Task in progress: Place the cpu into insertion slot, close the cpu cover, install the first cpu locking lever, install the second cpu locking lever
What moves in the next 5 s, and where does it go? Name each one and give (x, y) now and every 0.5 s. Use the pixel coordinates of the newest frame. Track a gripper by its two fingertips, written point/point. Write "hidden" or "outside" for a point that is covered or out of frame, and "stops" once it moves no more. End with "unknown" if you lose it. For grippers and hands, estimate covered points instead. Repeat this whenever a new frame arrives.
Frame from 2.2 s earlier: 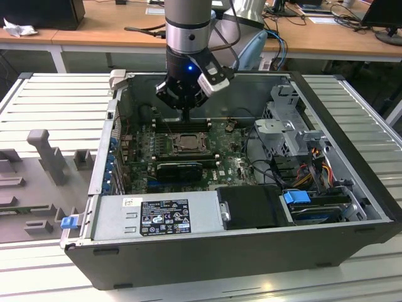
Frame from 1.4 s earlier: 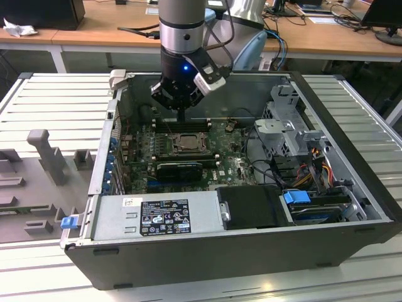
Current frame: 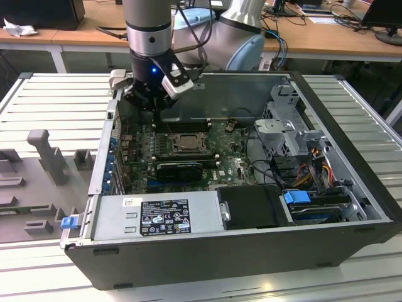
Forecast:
first metal cpu locking lever: (166, 123) (170, 124) (173, 125) (177, 126) (181, 127) (183, 127) stops
gripper: (157, 122)/(157, 122) (158, 119)/(157, 119) (161, 119)/(161, 119) (165, 119)/(165, 119) (173, 118)/(172, 119) (178, 118)/(178, 118) (182, 118)/(182, 118) (182, 118)/(182, 119) (183, 119)/(182, 119) (183, 119)/(182, 119) (184, 123)/(184, 123)

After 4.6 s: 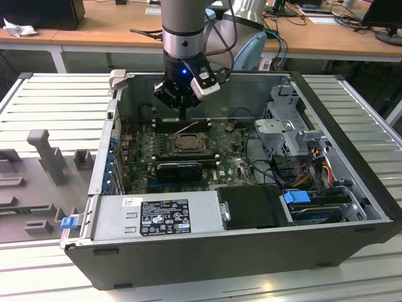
gripper: (183, 120)/(182, 120) (184, 124)/(184, 124) (187, 124)/(186, 124) (189, 124)/(189, 124) (191, 127)/(191, 127) (193, 128)/(193, 128) (193, 129)/(193, 129) (194, 130)/(194, 130) (194, 131)/(194, 131) stops

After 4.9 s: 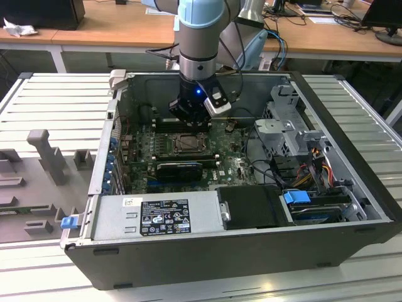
gripper: (194, 133)/(194, 133) (194, 131)/(194, 131) (195, 128)/(194, 128) (195, 129)/(195, 129) (195, 130)/(195, 130) (195, 130)/(195, 130) (195, 130)/(195, 130) (196, 133)/(196, 133) (196, 134)/(196, 134) (197, 134)/(197, 134) (198, 142)/(198, 142)

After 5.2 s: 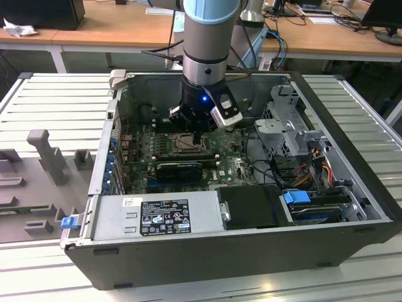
second metal cpu locking lever: (189, 145) (189, 145) (189, 146) (189, 148) (188, 149) (188, 150) stops
gripper: (196, 142)/(196, 142) (197, 146)/(196, 146) (189, 148)/(189, 148) (187, 150)/(186, 150) (184, 151)/(183, 151) (181, 152)/(180, 152) (179, 152)/(178, 152) (175, 153)/(175, 153) (173, 154)/(173, 154) stops

